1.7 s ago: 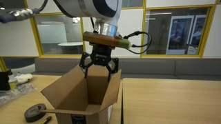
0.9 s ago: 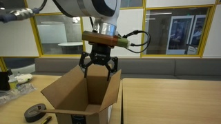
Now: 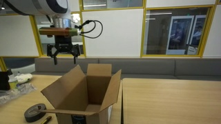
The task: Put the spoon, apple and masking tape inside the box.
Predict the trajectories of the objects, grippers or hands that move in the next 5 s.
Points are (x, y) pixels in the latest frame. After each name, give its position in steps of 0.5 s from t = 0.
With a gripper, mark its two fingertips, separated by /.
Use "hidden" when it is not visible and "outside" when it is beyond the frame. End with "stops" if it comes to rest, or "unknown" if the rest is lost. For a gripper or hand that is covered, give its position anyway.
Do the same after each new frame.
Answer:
gripper: (75, 64)/(58, 65) (55, 63)/(38, 65) (34, 75)/(14, 76) (26, 93)/(9, 94) (33, 108)/(19, 108) (35, 122)/(22, 121) outside outside outside/(41, 123) outside/(41, 122) outside/(39, 123)

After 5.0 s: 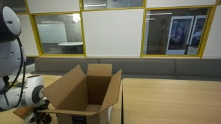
metal spoon with black and yellow handle: (44, 123) (44, 123) (44, 117) (45, 108) (45, 99) (51, 85) (63, 74) (83, 68) (91, 70) (99, 72) (104, 82)
open cardboard box: (85, 101) (85, 101) (87, 102) (90, 102) (94, 103) (92, 103) (94, 103) (108, 102) (110, 102) (111, 102) (112, 102)
gripper: outside/(39, 123) outside outside (50, 117)/(47, 116) (52, 94)/(48, 93) (52, 74)/(48, 74) (69, 66)/(65, 66) (88, 61)/(85, 62) (94, 55)/(91, 56) (104, 57)/(100, 58) (111, 76)/(107, 76)

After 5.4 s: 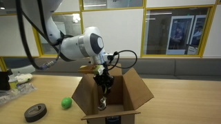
metal spoon with black and yellow handle: (104, 99) (104, 105) (105, 114) (101, 114) stops
open cardboard box: (112, 102) (111, 102) (106, 102) (98, 102) stops
gripper: (109, 93)/(105, 92) (106, 96)/(100, 95) (106, 95)/(94, 92) (96, 89)/(84, 86) (88, 69)/(76, 68) (74, 59)/(62, 59) (60, 68)/(46, 68) (54, 84)/(40, 84) (57, 94)/(45, 94) (62, 98)/(51, 98) (67, 101)/(57, 101)

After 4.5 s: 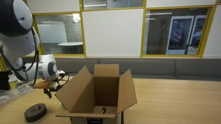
green apple: (67, 103) (67, 103) (67, 103) (67, 103) hidden (72, 83) (74, 65) (82, 57) (94, 66) (100, 85) hidden
gripper: (62, 98)/(51, 98) (68, 101)/(58, 101) (71, 101)/(62, 102) (72, 102)/(63, 103) (74, 99)/(66, 100) (78, 84)/(70, 83) (80, 66)/(71, 66) (89, 56)/(80, 57) (103, 67)/(93, 67) (107, 87)/(97, 84) (106, 98)/(95, 94)

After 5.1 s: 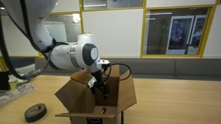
gripper: (105, 99)/(94, 94) (105, 96)/(94, 92) (99, 78)/(88, 77) (77, 64)/(66, 64) (51, 66)/(39, 65) (33, 78)/(17, 77) (28, 93)/(12, 92) (29, 104)/(15, 103) (39, 107)/(26, 106) (43, 112)/(31, 111) (45, 114)/(35, 113)

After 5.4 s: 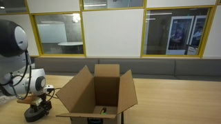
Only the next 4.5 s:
dark grey tape roll: (35, 113) (36, 112) (42, 109) (50, 98) (56, 81) (66, 66) (83, 62) (93, 78) (99, 97) hidden
gripper: (47, 114)/(37, 113) (48, 114)/(42, 114) (50, 113)/(46, 112) (58, 100)/(55, 100) (63, 82)/(60, 82) (73, 64)/(71, 64) (91, 60)/(88, 61) (108, 77)/(105, 76) (111, 101)/(108, 99) (109, 112)/(104, 109)

